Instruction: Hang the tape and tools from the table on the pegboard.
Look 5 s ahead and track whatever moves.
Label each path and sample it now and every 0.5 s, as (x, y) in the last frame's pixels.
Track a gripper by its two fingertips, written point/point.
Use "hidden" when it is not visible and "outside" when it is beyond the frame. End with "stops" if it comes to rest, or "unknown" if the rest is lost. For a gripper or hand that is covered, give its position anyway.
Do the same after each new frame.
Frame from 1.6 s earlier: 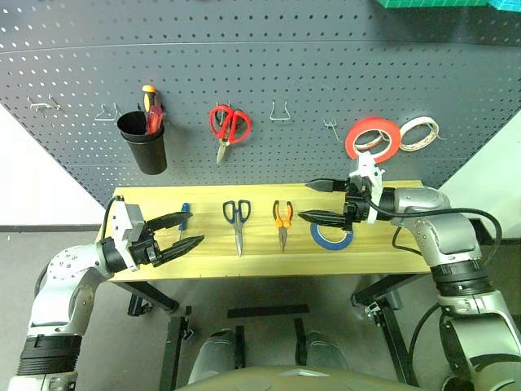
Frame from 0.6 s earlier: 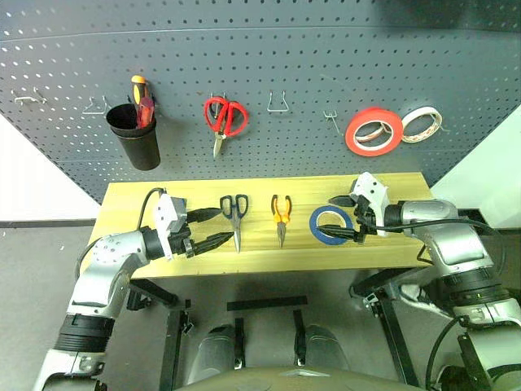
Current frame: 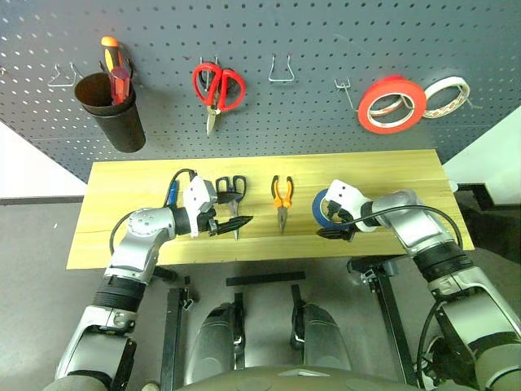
blue tape roll: (333, 209) (328, 203) (323, 197) (328, 160) (342, 112) (344, 116) (330, 117) (328, 133) (325, 131) (328, 123) (334, 113)
orange-handled pliers: (282, 202) (282, 199) (283, 197) (283, 199) (282, 207) (279, 214) (279, 217) (280, 218) (278, 218) (278, 213) (280, 205)
blue-handled scissors: (233, 202) (232, 199) (232, 197) (232, 199) (233, 206) (232, 213) (233, 217) (233, 218) (232, 218) (231, 213) (230, 206)
blue screwdriver: (172, 204) (170, 201) (168, 199) hidden (173, 209) (174, 216) (175, 219) (176, 220) (174, 220) (173, 215) (171, 209)
left gripper: (243, 195)/(253, 217) (243, 195)/(254, 218) (243, 195)/(255, 219) (235, 181)/(246, 208) (223, 156)/(235, 184) (221, 141)/(234, 169) (221, 132)/(234, 160) (218, 141)/(232, 167) (210, 179)/(225, 200) (202, 195)/(217, 212) (205, 194)/(220, 212)
right gripper: (328, 208)/(317, 233) (324, 206)/(315, 225) (321, 205)/(313, 218) (324, 174)/(316, 186) (335, 132)/(326, 147) (335, 133)/(326, 145) (326, 132)/(314, 142) (325, 149)/(310, 176) (306, 182)/(288, 203) (292, 184)/(275, 198) (289, 186)/(275, 197)

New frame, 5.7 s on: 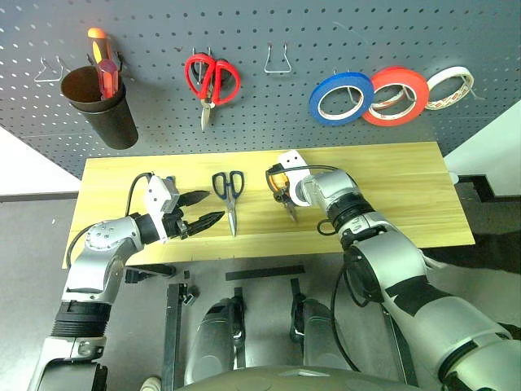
blue tape roll: (342, 99) (338, 106) (336, 114) (335, 122) (334, 127) (331, 129) (330, 129) (328, 129) (331, 130) (337, 118) (343, 108)
orange-handled pliers: (282, 194) (283, 151) (284, 98) (285, 45) (282, 38) (284, 44) (280, 67) (275, 90) (281, 92) (284, 76) (286, 63)
blue-handled scissors: (230, 198) (230, 201) (231, 205) (233, 209) (232, 212) (232, 214) (231, 215) (230, 215) (233, 215) (233, 207) (233, 201)
blue screwdriver: (168, 201) (169, 204) (171, 207) (173, 210) (174, 214) (173, 216) (173, 216) (172, 217) hidden (173, 207) (172, 203)
left gripper: (210, 193)/(225, 213) (201, 162)/(220, 185) (186, 124)/(209, 150) (172, 86)/(199, 114) (174, 98)/(199, 126) (179, 112)/(203, 139) (185, 132)/(208, 156) (191, 152)/(213, 172) (207, 183)/(227, 195) (212, 201)/(232, 207) (217, 206)/(238, 208)
right gripper: (285, 190)/(275, 196) (286, 149)/(275, 155) (286, 99)/(274, 104) (286, 48)/(273, 53) (281, 43)/(268, 47) (283, 50)/(269, 52) (303, 42)/(278, 51) (322, 34)/(286, 50) (298, 146)/(290, 175) (302, 168)/(299, 198) (305, 169)/(304, 199)

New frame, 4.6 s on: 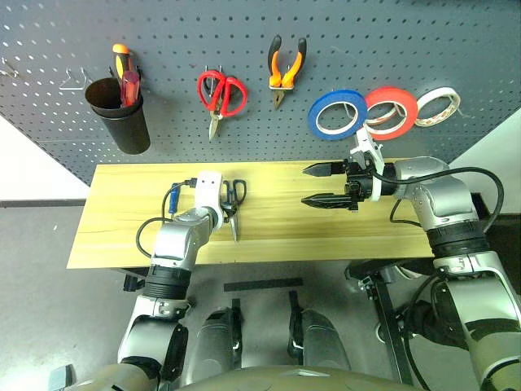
blue tape roll: (338, 115) (344, 106) (345, 101) (346, 100) (345, 99) (348, 103) (344, 110) (340, 118) stops
orange-handled pliers: (284, 72) (287, 60) (287, 54) (287, 53) (286, 51) (292, 55) (289, 65) (286, 76) (285, 78) stops
blue-handled scissors: (233, 205) (233, 200) (230, 197) (222, 196) (221, 188) (225, 160) (225, 136) (225, 112) (224, 110) (223, 113) (224, 115)
blue screwdriver: (173, 207) (171, 202) (170, 199) (169, 199) (168, 198) hidden hidden hidden hidden hidden (176, 210)
left gripper: (212, 204)/(233, 209) (218, 206)/(239, 208) (223, 207)/(236, 207) (219, 205)/(227, 206) (213, 198)/(222, 201) (214, 176)/(224, 182) (214, 156)/(225, 162) (215, 135)/(226, 141) (206, 131)/(226, 136) (194, 131)/(225, 136) (151, 176)/(188, 176)
right gripper: (303, 171)/(301, 200) (306, 169)/(305, 198) (308, 165)/(308, 195) (310, 163)/(310, 194) (313, 148)/(313, 179) (321, 112)/(322, 148) (324, 96)/(322, 133) (327, 81)/(322, 119) (328, 84)/(321, 121) (328, 90)/(320, 127) (302, 143)/(297, 176)

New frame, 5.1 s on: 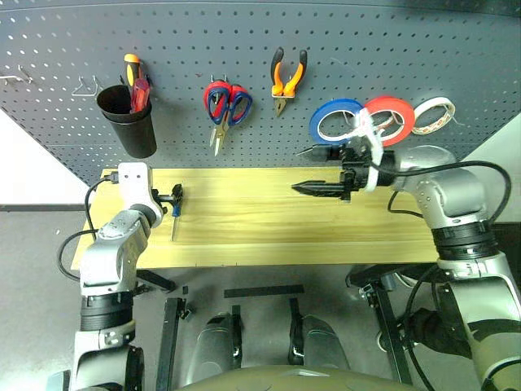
blue tape roll: (338, 121) (339, 119) (344, 108) (344, 108) (345, 108) (342, 112) (337, 121) (333, 126) (334, 126) (330, 127) (327, 127)
orange-handled pliers: (286, 81) (287, 77) (287, 62) (288, 62) (289, 62) (289, 67) (285, 79) (283, 86) (283, 86) (280, 87) (277, 89)
blue-handled scissors: (225, 115) (223, 109) (221, 100) (221, 100) (222, 100) (223, 104) (223, 113) (224, 118) (223, 118) (221, 119) (219, 121)
blue screwdriver: (176, 210) (174, 208) (172, 202) (174, 182) (177, 163) (158, 115) (125, 51) (93, 15) (94, 50) (123, 105) (122, 103)
left gripper: (142, 186)/(179, 185) (147, 200)/(181, 200) (157, 198)/(182, 197) (165, 180)/(183, 181) (172, 161)/(184, 165) (152, 112)/(166, 116) (116, 45)/(133, 48) (78, 7)/(99, 7) (77, 35)/(101, 38) (85, 45)/(128, 59) (153, 112)/(173, 144)
right gripper: (296, 155)/(291, 187) (285, 170)/(281, 200) (265, 176)/(258, 204) (274, 159)/(268, 190) (283, 142)/(278, 175) (295, 120)/(288, 154) (300, 91)/(292, 127) (304, 71)/(296, 108) (307, 69)/(297, 106) (313, 77)/(305, 114) (326, 119)/(320, 151)

